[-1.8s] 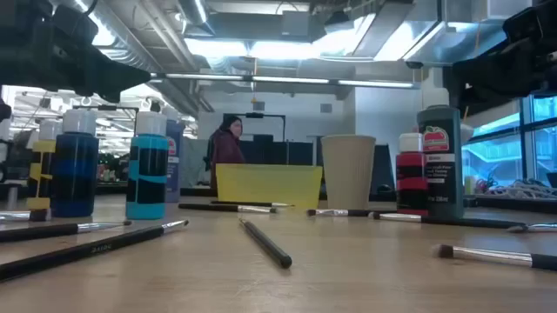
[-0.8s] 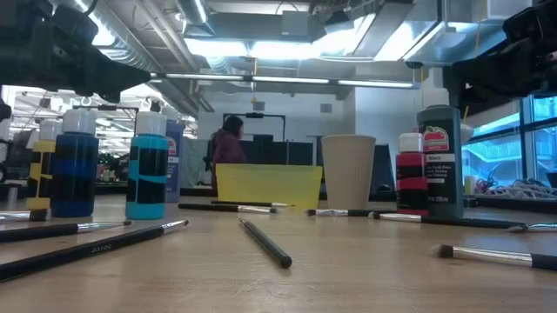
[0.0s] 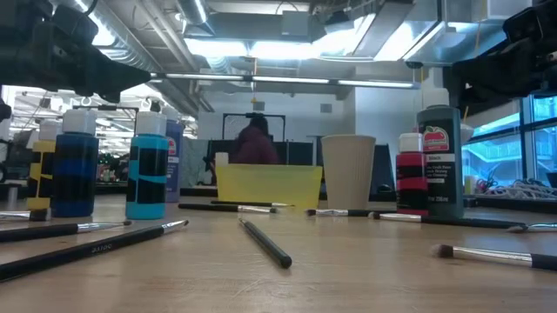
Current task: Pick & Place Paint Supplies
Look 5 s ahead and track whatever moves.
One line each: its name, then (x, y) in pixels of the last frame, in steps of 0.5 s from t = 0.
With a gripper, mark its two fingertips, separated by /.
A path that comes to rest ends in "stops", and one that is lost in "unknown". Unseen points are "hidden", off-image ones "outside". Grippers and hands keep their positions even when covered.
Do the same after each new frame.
robot's left gripper: (150, 77)/(150, 77) (151, 77)/(150, 77) (151, 73)/(150, 73) (151, 72)/(151, 72) (154, 57)/(152, 53) (147, 29)/(145, 16) (131, 0)/outside (151, 27)/(154, 17) (160, 30)/(165, 22) (161, 28)/(167, 22) (157, 51)/(165, 49)
robot's right gripper: (452, 67)/(452, 67) (452, 67)/(452, 67) (455, 50)/(454, 50) (449, 46)/(448, 47) (453, 31)/(438, 48) (445, 55)/(434, 69) (423, 91)/(426, 102) (420, 103)/(425, 112) (417, 121)/(424, 125) (414, 123)/(420, 126) (418, 127)/(423, 130)

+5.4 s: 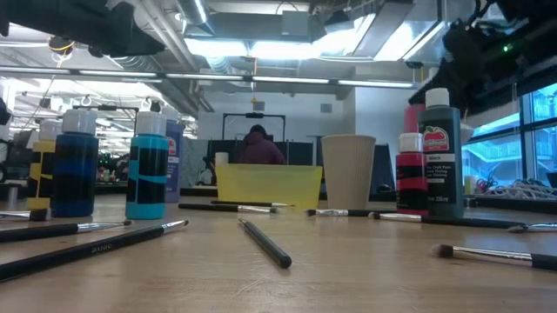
pink paint bottle: (413, 139) (402, 79) (370, 40) (332, 60) (294, 93) (293, 120) (299, 132) (296, 146) (288, 158) (280, 162) (276, 163)
robot's left gripper: (158, 52)/(165, 50) (158, 54)/(165, 51) (158, 54)/(165, 52) (157, 59)/(164, 57) (157, 61)/(164, 59) (156, 61)/(163, 59) (156, 63)/(163, 61) (156, 66)/(163, 64) stops
robot's right gripper: (407, 100)/(411, 105) (398, 38)/(402, 43) (369, 0)/(373, 5) (315, 27)/(318, 32) (294, 68)/(297, 72) (289, 89)/(292, 92) (290, 103)/(294, 106) (286, 120)/(291, 123) (278, 133)/(283, 135) (269, 130)/(274, 132) (267, 135)/(272, 137)

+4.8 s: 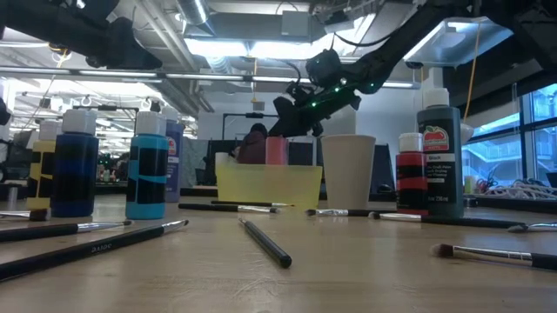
robot's left gripper: (155, 68)/(162, 67) (156, 68)/(163, 67) (156, 68)/(163, 66) (158, 68)/(164, 65) (169, 61)/(172, 57) (173, 79)/(176, 81) (171, 82)/(175, 84) (171, 89)/(174, 89) (170, 95)/(176, 94) (168, 101)/(176, 100) (170, 108)/(179, 108)
robot's right gripper: (267, 133)/(273, 135) (267, 136)/(272, 138) (262, 135)/(271, 138) (270, 101)/(280, 104) (280, 10)/(280, 23) outside/(271, 1) outside/(273, 9) outside/(275, 14) stops

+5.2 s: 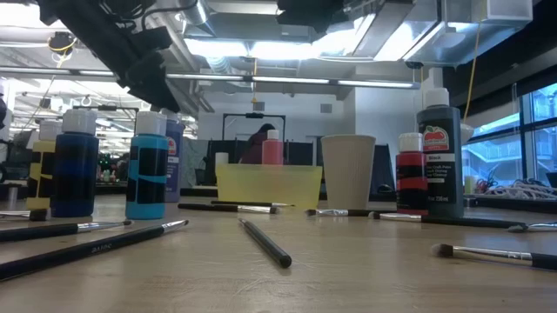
purple paint bottle: (168, 156) (168, 156) (168, 156) (178, 132) (189, 108) (199, 83) (237, 101) (252, 133) (254, 155) (255, 162) (256, 163)
robot's left gripper: (171, 112)/(179, 113) (172, 119)/(180, 122) (173, 117)/(180, 118) (174, 119)/(176, 120) (181, 103)/(184, 103) (197, 49)/(202, 47) (237, 76)/(241, 72) (252, 109)/(257, 105) (254, 127)/(258, 125) (255, 134)/(259, 134) (256, 134)/(261, 133)
robot's right gripper: (278, 4)/(277, 19) (279, 6)/(277, 20) (279, 6)/(278, 21) (279, 6)/(278, 21) (280, 7)/(278, 22) outside/(274, 8) outside stops

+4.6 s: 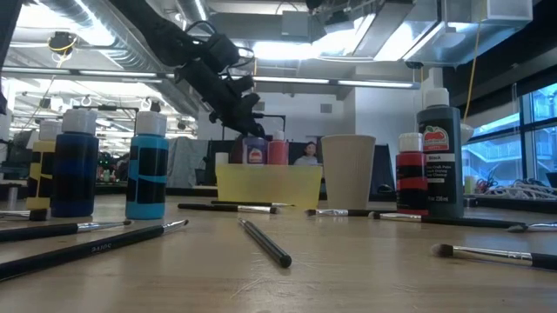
robot's left gripper: (255, 134)/(260, 134) (256, 134)/(261, 133) (255, 134)/(261, 133) (249, 97)/(256, 95) (240, 73)/(237, 64) (266, 121)/(260, 121) (274, 180)/(266, 182) (274, 198)/(266, 203) (286, 190)/(279, 196) (283, 209)/(278, 213) (273, 221)/(267, 226)
robot's right gripper: outside outside outside outside outside outside outside/(356, 2) outside outside stops

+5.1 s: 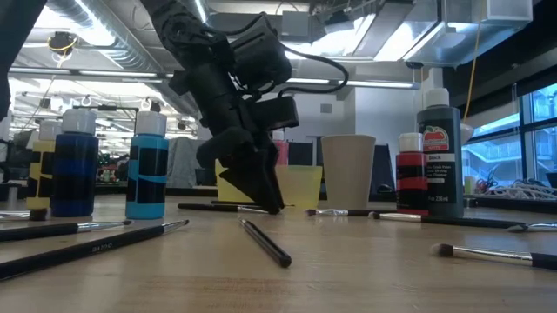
black-handled brush: (228, 208) (228, 208) (226, 207) (232, 143) (244, 38) (250, 8) (253, 2) (258, 1) (259, 1) (259, 2) (254, 3)
robot's left gripper: (272, 221)/(266, 226) (271, 223)/(266, 226) (267, 226)/(267, 226) (265, 208)/(265, 208) (296, 42)/(296, 42) outside outside outside outside outside outside

